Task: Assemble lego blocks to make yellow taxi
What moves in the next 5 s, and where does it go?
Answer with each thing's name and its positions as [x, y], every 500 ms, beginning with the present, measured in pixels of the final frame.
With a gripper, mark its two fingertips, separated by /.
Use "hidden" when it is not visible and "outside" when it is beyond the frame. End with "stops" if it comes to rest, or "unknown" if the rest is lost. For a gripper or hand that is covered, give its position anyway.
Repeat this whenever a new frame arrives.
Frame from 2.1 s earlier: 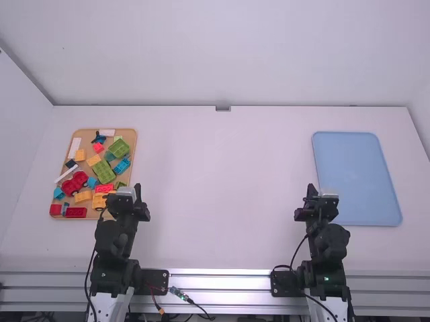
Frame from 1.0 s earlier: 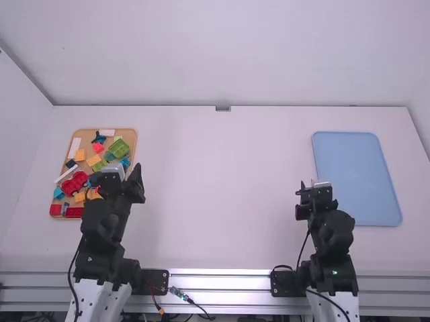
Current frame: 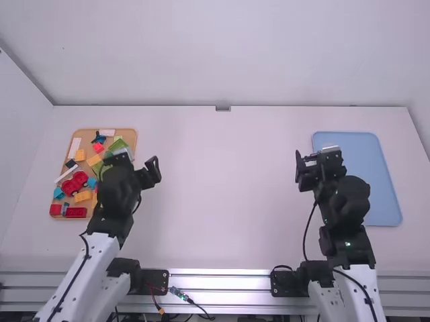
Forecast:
yellow wheeled car base: [106, 201] [106, 201] [106, 201] hidden [106, 201] [106, 201] [106, 201] [106, 201] [106, 201] [106, 200] [102, 193]
robot's left gripper: [133, 164]/[156, 158] [129, 168]/[153, 156] [129, 178]/[149, 160] [114, 187]/[127, 160] [107, 197]/[114, 171] [109, 201]/[113, 175] [111, 207]/[114, 182] [111, 211]/[114, 186] [113, 209]/[114, 194] [113, 209]/[114, 195] [108, 202]/[109, 187]
robot's right gripper: [297, 151]/[319, 147] [291, 134]/[322, 128] [282, 140]/[313, 134] [279, 145]/[308, 139] stops

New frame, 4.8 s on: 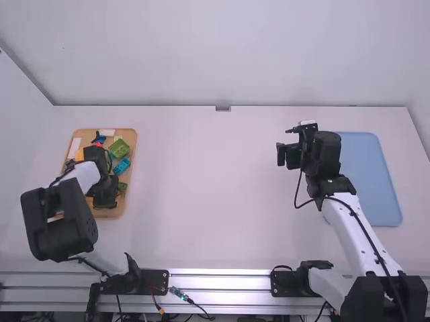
yellow wheeled car base: [104, 198] [99, 187] hidden [211, 188] [215, 195] [216, 203] stops
robot's left gripper: [111, 208]/[113, 193] [103, 192]/[107, 178] [130, 163]/[142, 154] [193, 174]/[205, 184] [210, 191]/[213, 206] [212, 194]/[212, 209] [209, 199]/[210, 214] [205, 194]/[206, 219] [181, 164]/[190, 188] [103, 150]/[130, 148] [67, 148]/[95, 140]

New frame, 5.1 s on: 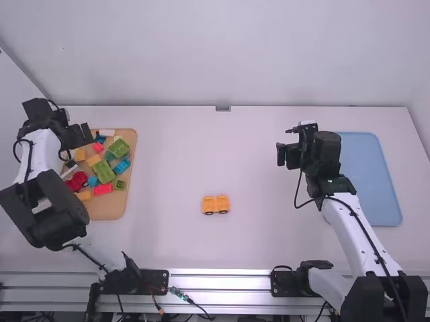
robot's left gripper: [62, 146]/[90, 136] [68, 146]/[93, 141] [70, 148]/[88, 145] [68, 155]/[85, 152] [75, 158]/[90, 154] [78, 159]/[89, 156] [78, 159]/[89, 155] [79, 159]/[89, 156] [81, 158]/[88, 155] [82, 160]/[89, 157] [85, 134]/[92, 132]
robot's right gripper: [277, 144]/[307, 139] [277, 144]/[306, 139] [277, 144]/[306, 139] [277, 144]/[306, 139] [277, 144]/[306, 139] [277, 144]/[306, 139] [277, 145]/[306, 140] [277, 145]/[306, 140] [277, 145]/[306, 140] [276, 144]/[305, 139] [266, 141]/[292, 134]

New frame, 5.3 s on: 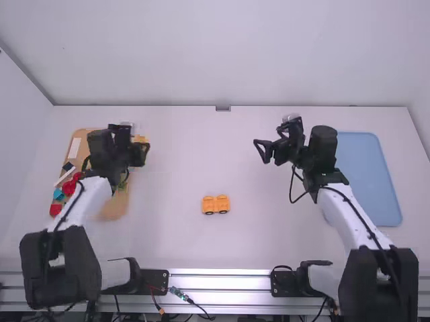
small yellow brick: [140, 141] [198, 151] [222, 155] [227, 157] [227, 157] [226, 155] [232, 156] hidden [253, 201] [252, 208] [252, 210]
robot's left gripper: [137, 144]/[144, 144] [200, 152]/[205, 157] [227, 156]/[228, 162] [228, 157]/[229, 163] [228, 159]/[229, 165] [227, 154]/[231, 173] [215, 164]/[223, 179] [193, 157]/[209, 169] [174, 143]/[196, 153] [173, 143]/[195, 153] [173, 143]/[194, 156]
robot's right gripper: [255, 140]/[278, 130] [240, 151]/[247, 136] [230, 160]/[230, 143] [228, 164]/[226, 151] [225, 160]/[223, 155] [224, 159]/[223, 153] [225, 154]/[228, 151] [243, 171]/[248, 166] [248, 199]/[251, 193] [245, 211]/[252, 194] [238, 199]/[248, 176]

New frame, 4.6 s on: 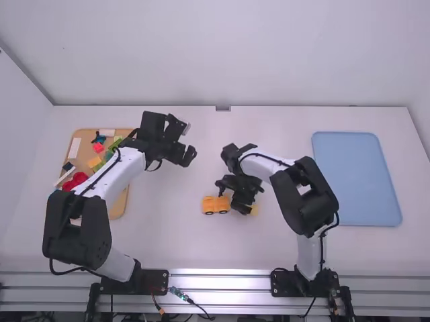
robot's left gripper: [173, 143]/[195, 153] [175, 143]/[195, 157] [198, 163]/[204, 187] [208, 182]/[209, 210] [207, 185]/[210, 212] [207, 185]/[210, 212] [206, 187]/[210, 214] [209, 191]/[212, 217] [209, 194]/[213, 219] [211, 191]/[215, 212] [213, 194]/[215, 210]
robot's right gripper: [244, 213]/[252, 191] [236, 191]/[247, 167] [242, 188]/[257, 166] [237, 205]/[249, 181] [244, 210]/[256, 189] [247, 212]/[255, 198] [247, 211]/[254, 199] [249, 208]/[253, 200] [246, 208]/[250, 200] stops

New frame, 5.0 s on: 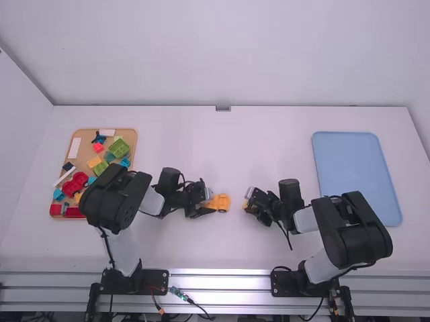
small yellow brick: [249, 205] [241, 198] [232, 197] [229, 199] [226, 199] [223, 199] stops
robot's right gripper: [245, 207]/[248, 201] [238, 203]/[239, 197] [231, 201]/[231, 194] [226, 202]/[227, 195] [222, 201]/[223, 194] [219, 202]/[219, 195] [219, 203]/[220, 196] stops

